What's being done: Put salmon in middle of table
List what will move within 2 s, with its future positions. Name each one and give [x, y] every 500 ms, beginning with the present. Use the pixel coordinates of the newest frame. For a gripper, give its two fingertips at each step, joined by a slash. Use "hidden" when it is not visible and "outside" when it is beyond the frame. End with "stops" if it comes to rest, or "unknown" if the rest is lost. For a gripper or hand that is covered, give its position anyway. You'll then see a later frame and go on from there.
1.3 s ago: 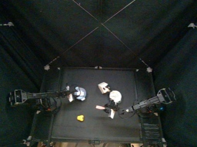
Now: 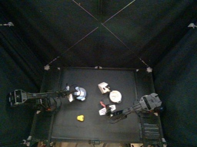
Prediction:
salmon piece: [103, 104] [102, 111] [102, 114] stops
robot's right gripper: [100, 110]/[104, 108] [98, 110]/[103, 108] [98, 113]/[104, 110] [97, 114]/[102, 112] [98, 112]/[104, 110]

